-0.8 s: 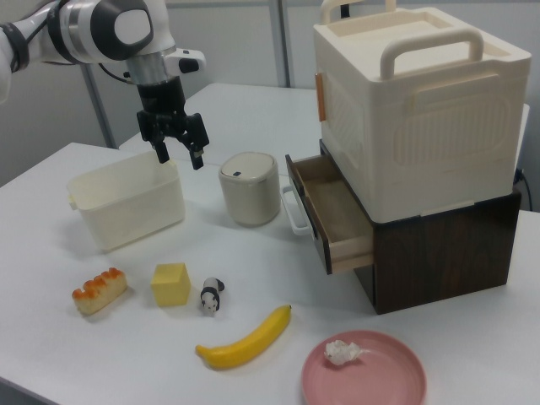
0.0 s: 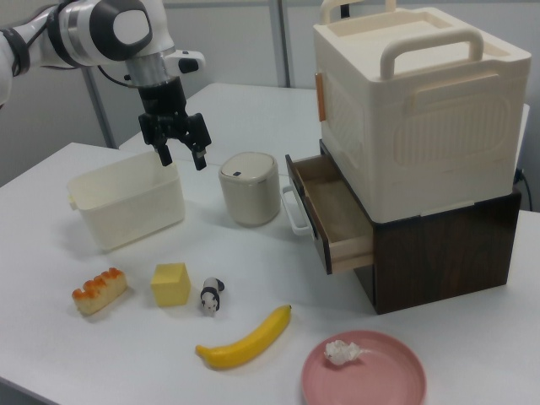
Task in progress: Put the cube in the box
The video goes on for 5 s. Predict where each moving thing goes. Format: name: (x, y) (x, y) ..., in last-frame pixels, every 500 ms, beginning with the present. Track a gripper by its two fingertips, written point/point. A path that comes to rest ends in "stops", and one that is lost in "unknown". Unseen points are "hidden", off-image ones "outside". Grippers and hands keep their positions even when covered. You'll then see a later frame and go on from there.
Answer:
yellow cube: (171, 284) (171, 284) (171, 284) (171, 284) (171, 284) (171, 284) (171, 284) (161, 257) (146, 214) (131, 171) (109, 201)
black robot gripper: (167, 164)/(201, 168) (165, 171)/(198, 174) (152, 171)/(184, 176) (138, 171)/(170, 178) (138, 187)/(174, 191) (141, 207)/(182, 206) (142, 261)/(185, 256) (136, 254)/(175, 251) (127, 209)/(158, 213) (117, 163)/(141, 176) (110, 158)/(136, 168)

